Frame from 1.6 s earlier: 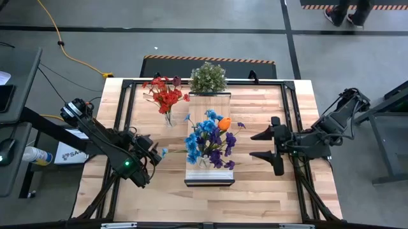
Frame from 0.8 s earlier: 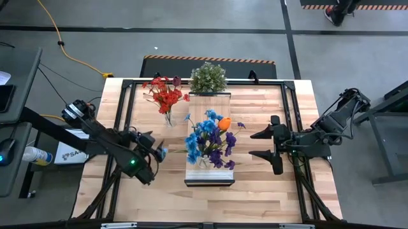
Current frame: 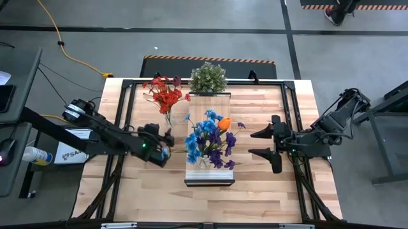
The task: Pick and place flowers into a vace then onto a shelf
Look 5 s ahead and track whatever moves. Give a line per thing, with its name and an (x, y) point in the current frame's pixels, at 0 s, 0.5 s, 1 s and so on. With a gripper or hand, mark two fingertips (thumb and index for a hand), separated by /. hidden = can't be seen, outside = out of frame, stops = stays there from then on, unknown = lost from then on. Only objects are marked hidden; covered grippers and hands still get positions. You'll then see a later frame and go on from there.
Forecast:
robot's left gripper: (158, 123)/(170, 127) (160, 124)/(172, 130) (159, 118)/(171, 122) (161, 116)/(174, 120) (160, 112)/(173, 116) (160, 111)/(173, 115) (161, 108)/(174, 112) stops

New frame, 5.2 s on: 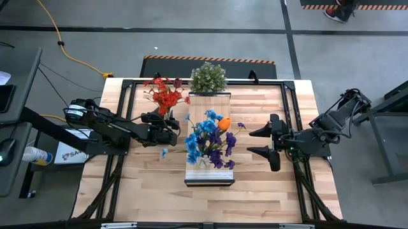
glass vase with red flowers: (167, 102) (168, 102) (169, 102) (169, 100) (165, 96) (151, 85) (145, 78) (154, 77) (169, 76) (184, 74) (196, 80)
robot's left gripper: (159, 107)/(172, 110) (161, 108)/(171, 110) (164, 109)/(171, 111) (166, 110)/(173, 111) (162, 106)/(170, 107) (153, 97)/(160, 98) (156, 88)/(162, 91) (168, 87)/(174, 92) (184, 91)/(189, 97) (194, 88)/(196, 94) (204, 92)/(206, 99)

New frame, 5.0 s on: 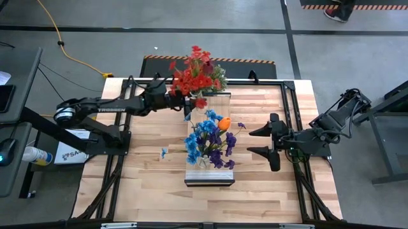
glass vase with red flowers: (196, 80) (199, 82) (202, 84) (204, 86) (206, 87) (207, 90) (207, 93) stops
robot's left gripper: (204, 92)/(206, 99) (207, 95)/(209, 101) (207, 96)/(209, 103) (208, 98)/(210, 104) (209, 98)/(210, 105) (208, 98)/(211, 107) (208, 98)/(211, 106) (208, 98)/(211, 106) (208, 99)/(210, 107) (207, 98)/(211, 109) (205, 100)/(209, 112)

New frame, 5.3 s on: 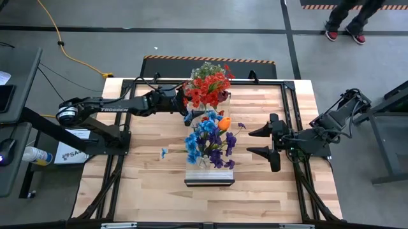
robot's left gripper: (201, 99)/(205, 112) (192, 99)/(197, 112) (178, 101)/(183, 113) (162, 104)/(166, 117) (161, 109)/(161, 122) (160, 110)/(160, 123) (159, 109)/(160, 120) (163, 115)/(160, 129) (166, 119)/(163, 132) (167, 122)/(163, 135) (167, 126)/(161, 139)
robot's right gripper: (248, 148)/(248, 135) (249, 146)/(250, 133) (261, 141)/(261, 128) (272, 127)/(275, 114) (280, 126)/(281, 113) (286, 113)/(288, 101) (293, 120)/(291, 107) (301, 110)/(295, 98) (294, 118)/(289, 106) (288, 131)/(283, 119) (288, 150)/(281, 138)

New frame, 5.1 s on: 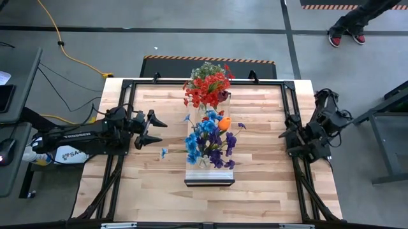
robot's right gripper: (286, 150)/(279, 138) (280, 146)/(275, 133) (272, 144)/(267, 131) (269, 140)/(264, 128) (267, 139)/(263, 127) (264, 142)/(260, 130) stops

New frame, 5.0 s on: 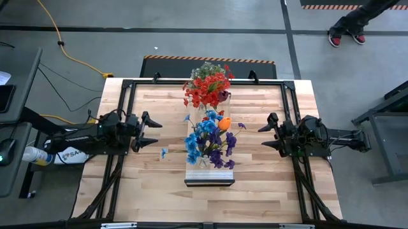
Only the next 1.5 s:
human hand: outside (0, 148)/(4, 146) (1, 145)/(12, 144) (1, 145)/(13, 144)

